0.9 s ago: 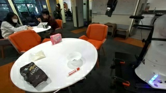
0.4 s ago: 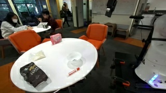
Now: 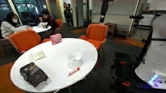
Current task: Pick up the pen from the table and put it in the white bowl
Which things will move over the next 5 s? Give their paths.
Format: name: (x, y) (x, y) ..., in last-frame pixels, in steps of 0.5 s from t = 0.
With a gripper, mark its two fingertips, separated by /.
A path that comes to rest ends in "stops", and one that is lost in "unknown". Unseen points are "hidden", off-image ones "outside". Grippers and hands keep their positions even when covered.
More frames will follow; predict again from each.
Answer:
gripper: (101, 21)/(101, 22) (86, 30)/(87, 34) (79, 41)/(84, 46) (78, 48)/(83, 54) (78, 48)/(83, 54) (71, 57)/(77, 64) (65, 65)/(70, 71) (66, 69)/(71, 75) (68, 71)/(73, 77) (68, 73)/(70, 75) (66, 74)/(68, 76)

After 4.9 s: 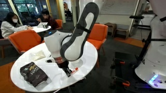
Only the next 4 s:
red and white marker pen: (72, 72) (67, 69) (65, 62) (67, 57) (68, 56) (69, 55) (71, 57) (73, 59) (73, 59)
gripper: (68, 74)/(69, 76) (62, 71)/(64, 72) (61, 64)/(62, 65) (63, 59)/(64, 60) (65, 56)/(67, 57) (66, 56)/(68, 56) (67, 56)/(70, 57) (65, 52)/(71, 55) (65, 49)/(68, 55)

